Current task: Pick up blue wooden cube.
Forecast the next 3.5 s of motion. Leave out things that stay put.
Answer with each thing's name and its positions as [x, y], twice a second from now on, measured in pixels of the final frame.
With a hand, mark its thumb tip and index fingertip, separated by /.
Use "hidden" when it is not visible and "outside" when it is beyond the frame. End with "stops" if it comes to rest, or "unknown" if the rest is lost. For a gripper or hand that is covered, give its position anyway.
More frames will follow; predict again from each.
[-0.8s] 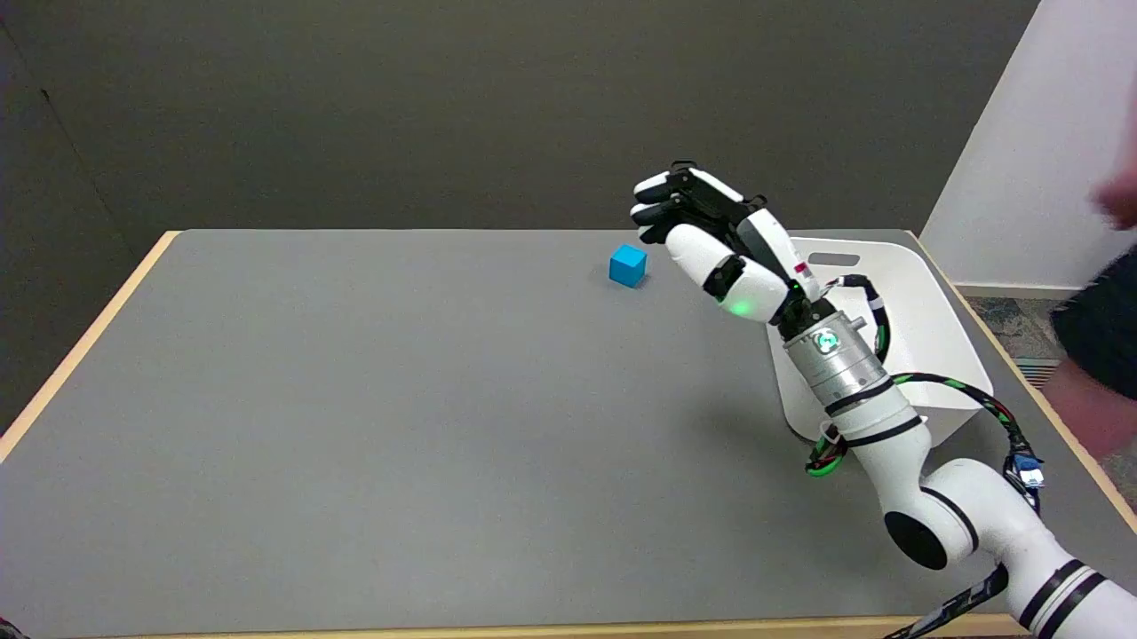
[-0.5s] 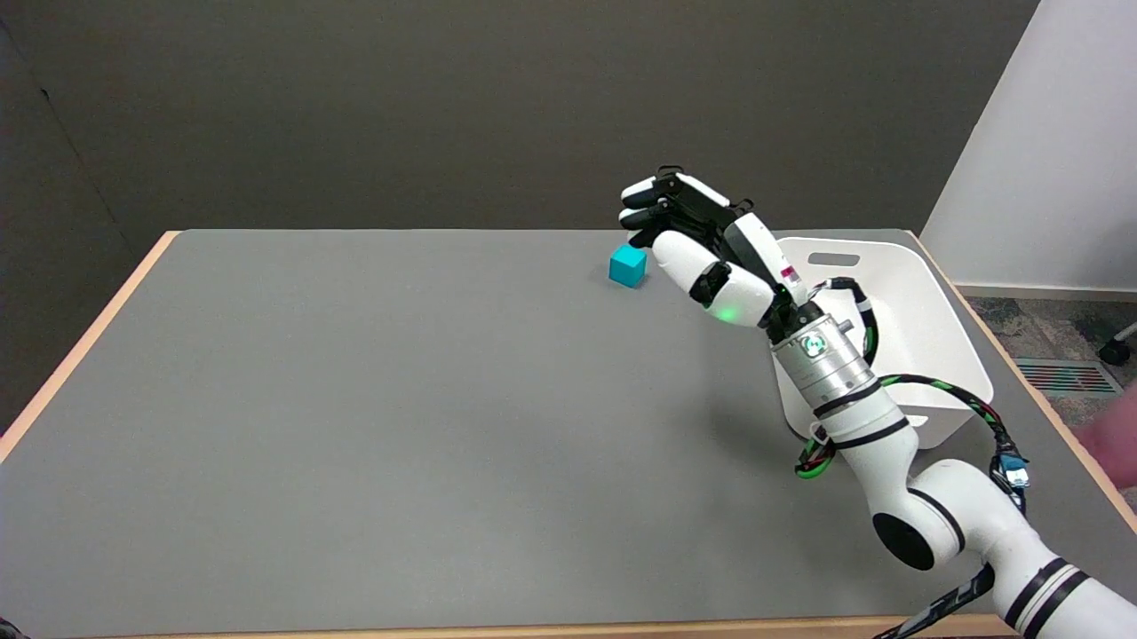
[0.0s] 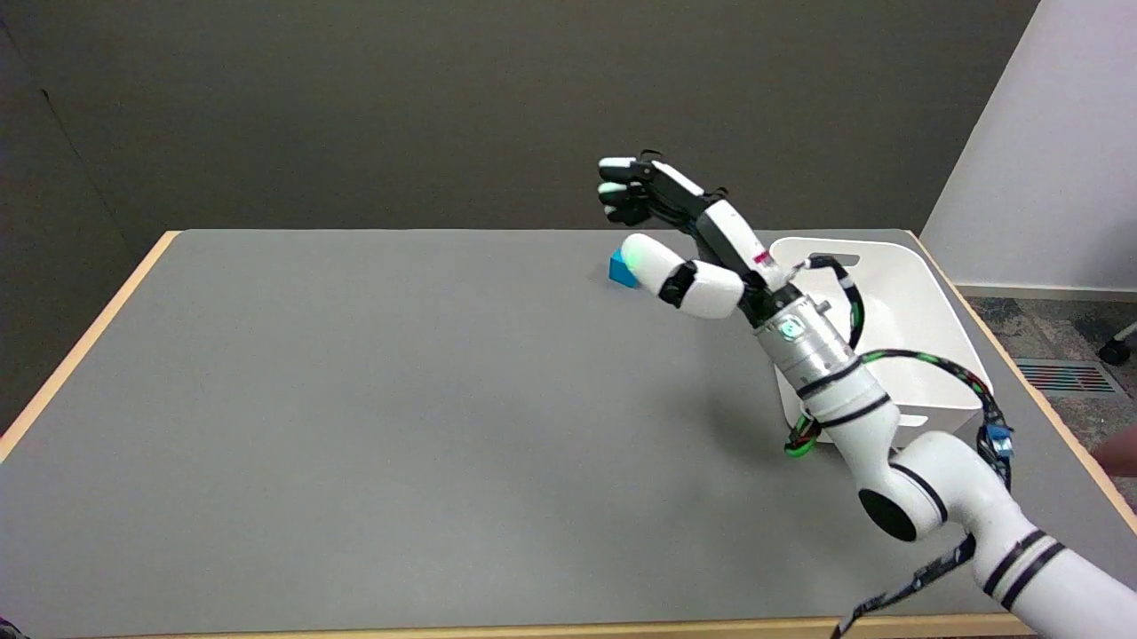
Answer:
white and black robot hand: [627, 245]/[606, 206] [576, 272]/[579, 201] [601, 265]/[616, 200] [622, 263]/[645, 203] [621, 280]/[642, 224] [608, 284]/[629, 235] [613, 288]/[617, 252] [605, 288]/[616, 256]

